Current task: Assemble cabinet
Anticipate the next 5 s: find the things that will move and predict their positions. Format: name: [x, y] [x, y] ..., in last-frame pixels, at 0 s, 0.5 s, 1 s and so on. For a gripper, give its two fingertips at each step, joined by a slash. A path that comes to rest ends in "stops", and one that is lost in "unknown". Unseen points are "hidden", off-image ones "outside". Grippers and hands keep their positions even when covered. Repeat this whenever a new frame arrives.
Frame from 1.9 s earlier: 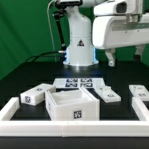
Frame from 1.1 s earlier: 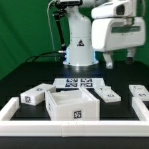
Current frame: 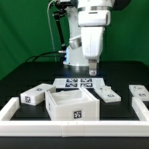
white cabinet body: [72, 106] [72, 106] [72, 106] [72, 106] [72, 106] [72, 106] [72, 106] [71, 106] [70, 106] [78, 106] [95, 108]
gripper: [92, 74]/[94, 69] [89, 75]/[89, 69] [81, 79]/[74, 73] [78, 81]/[72, 75] [75, 90]/[69, 82] [75, 97]/[69, 88] [74, 100]/[70, 92] [72, 97]/[71, 95] [72, 96]/[71, 96] [80, 97]/[80, 96] [97, 98]/[97, 97]

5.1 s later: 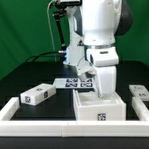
white cabinet body: [99, 108] [106, 110] [113, 110] [115, 110] stops
gripper: [100, 98]/[100, 97] [111, 100]/[111, 100] [120, 99]/[120, 99] [119, 99]/[119, 99] [120, 102]/[118, 96] [120, 102]/[117, 91] [120, 83]/[118, 75] [140, 77]/[136, 71] [140, 80]/[135, 73] [139, 88]/[135, 80] [142, 92]/[138, 83]

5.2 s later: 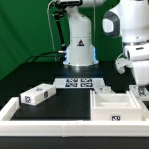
white cabinet door with handle: [141, 93] [140, 93] [140, 93] [134, 90] [124, 84] [119, 84] [117, 84] [117, 84] [118, 84] stops
gripper: [142, 93]/[138, 84] [140, 91]/[139, 87] [139, 90]/[138, 89] [131, 83]/[131, 83] [120, 81]/[120, 80] [118, 81]/[118, 81] [114, 81]/[114, 80] [116, 80]/[116, 80] [116, 80]/[116, 80] [116, 82]/[116, 81] [117, 82]/[116, 81]

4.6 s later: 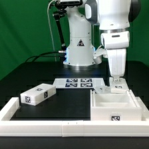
white cabinet body: [115, 110] [115, 110] [112, 109] [109, 109] [109, 109] [108, 108] [108, 108] [108, 108] [109, 108] [110, 109] [110, 109]
white cabinet door with handle: [118, 85] [119, 85] [120, 86] [122, 88] [122, 88] [124, 89] [124, 90] [121, 95] [120, 99] stops
gripper: [117, 82]/[116, 81] [117, 81]/[117, 81] [117, 82]/[117, 81] [119, 84]/[119, 84] [120, 84]/[120, 84] [123, 86]/[123, 85] [122, 86]/[122, 86] [119, 91]/[120, 90] [118, 96]/[118, 95] [119, 96]/[120, 95] [122, 98]/[124, 90]

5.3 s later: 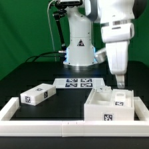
white cabinet door with handle: [107, 94] [107, 94] [107, 94] [107, 94] [107, 94] [107, 94] [107, 94] [107, 94] [106, 91] [103, 87] [101, 83]
gripper: [121, 85]/[122, 78] [115, 81]/[115, 74] [114, 81]/[107, 76] [119, 82]/[108, 77] [120, 82]/[107, 77] [114, 88]/[103, 82] [114, 94]/[103, 86] [111, 93]/[104, 88] [107, 91]/[106, 91] [105, 89]/[104, 89] [103, 80]/[102, 80]

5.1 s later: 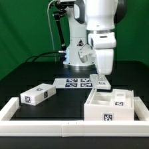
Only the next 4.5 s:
white cabinet body: [110, 109] [110, 109] [110, 109] [110, 109] [110, 109] [110, 108] [111, 108] [114, 109] [116, 110] [118, 110]
white cabinet door with handle: [121, 100] [121, 100] [121, 100] [121, 100] [120, 100] [120, 99] [121, 99] [122, 99] [124, 100] [125, 100]
white cabinet door with handle: [100, 82] [98, 82] [99, 82] [100, 82] [103, 82] [104, 83] [104, 84] [104, 85] [104, 86] [104, 87]
gripper: [101, 79]/[100, 79] [98, 79]/[98, 79] [100, 79]/[101, 79] [102, 79]/[102, 78] [105, 80]/[105, 79] [106, 80]/[106, 79] [105, 82]/[105, 81] [105, 83]/[105, 82] [104, 83]/[104, 82] [104, 85]/[104, 84]

